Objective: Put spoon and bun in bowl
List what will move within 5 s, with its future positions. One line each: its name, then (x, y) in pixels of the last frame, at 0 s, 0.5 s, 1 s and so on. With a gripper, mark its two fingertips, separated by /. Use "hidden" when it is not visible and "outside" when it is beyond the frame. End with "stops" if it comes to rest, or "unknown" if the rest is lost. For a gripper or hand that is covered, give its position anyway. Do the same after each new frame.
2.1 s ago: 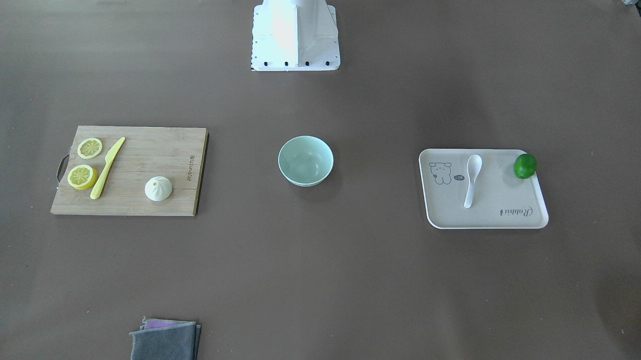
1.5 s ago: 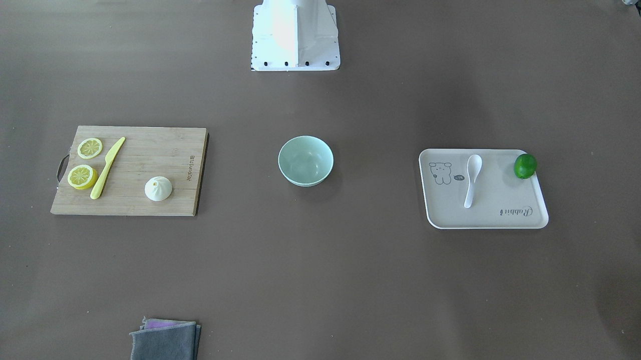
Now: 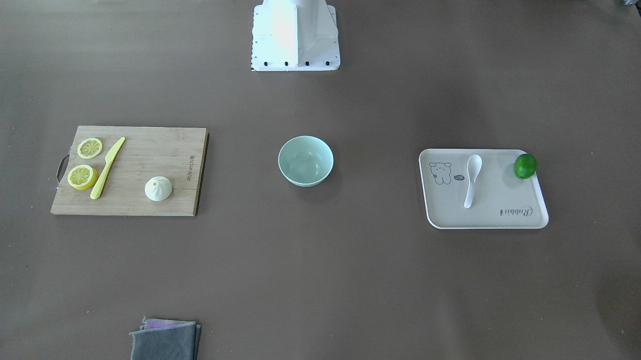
robot's left gripper: outside outside/(622, 147) (591, 180)/(548, 167) (515, 186)/(477, 172) (489, 196)/(452, 186) (488, 201)/(452, 192) (484, 196)/(450, 187) (476, 192)/(445, 183) (473, 191)/(451, 184) (464, 189)/(459, 187) (463, 189)/(460, 188)
robot's right gripper: outside outside outside outside outside outside outside outside outside (0, 149)/outside (17, 152)/outside

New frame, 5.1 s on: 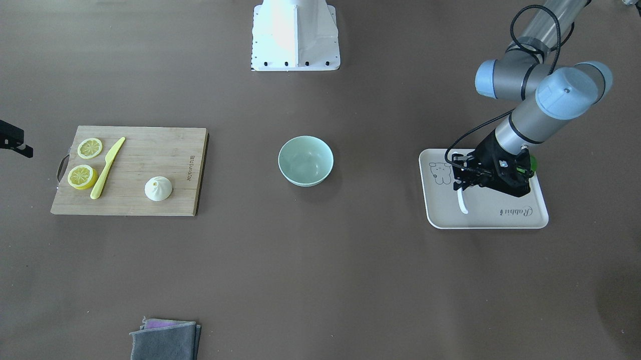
white ceramic spoon: (461, 183) (416, 178) (372, 172) (336, 167) (329, 164) (318, 162) (310, 161) (309, 162) (309, 172) stops
white steamed bun: (158, 188) (158, 188) (158, 188) (159, 188) (163, 189) (165, 190) (166, 190) (169, 190) (177, 189) (221, 176) (250, 170)
robot's left gripper: (456, 191)/(453, 190) (405, 191)/(403, 190) (358, 184)/(355, 183) (329, 175)/(327, 174) (324, 173)/(322, 172) (313, 170)/(311, 169) (307, 165)/(305, 164) (306, 167)/(303, 166) (320, 176)/(290, 168) (377, 208)/(338, 197) (521, 224)/(473, 209)
robot's right gripper: (31, 154)/outside (80, 161)/(41, 171) (145, 177)/(107, 180) (164, 182)/(127, 184) (168, 183)/(149, 184) (171, 185)/(163, 186) (168, 183)/(163, 183) (170, 183)/(166, 183) (177, 182)/(173, 182) (223, 168)/(218, 169) (265, 160)/(260, 161)

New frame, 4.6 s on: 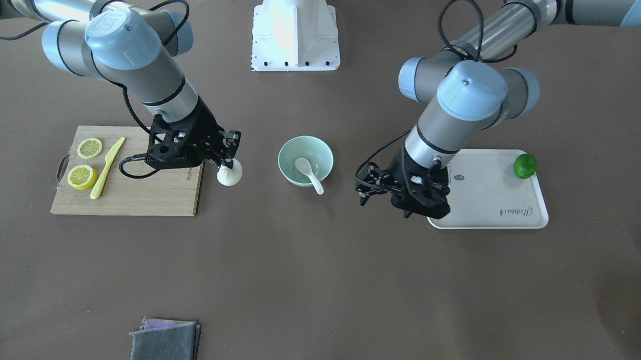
white steamed bun: (229, 173) (254, 169) (279, 166) (304, 162) (307, 160) (309, 158) stops
robot's left gripper: (401, 216)/(361, 204) (538, 223)/(489, 209) (572, 223)/(520, 210) (573, 225)/(520, 212) (578, 223)/(527, 211) (630, 218)/(573, 207) outside outside outside outside outside
robot's right gripper: (231, 166)/(227, 166) (273, 160)/(268, 161) (306, 161)/(302, 162) (308, 155)/(302, 156) (301, 154)/(272, 159) (198, 160)/(157, 170) (27, 184)/outside outside outside outside outside

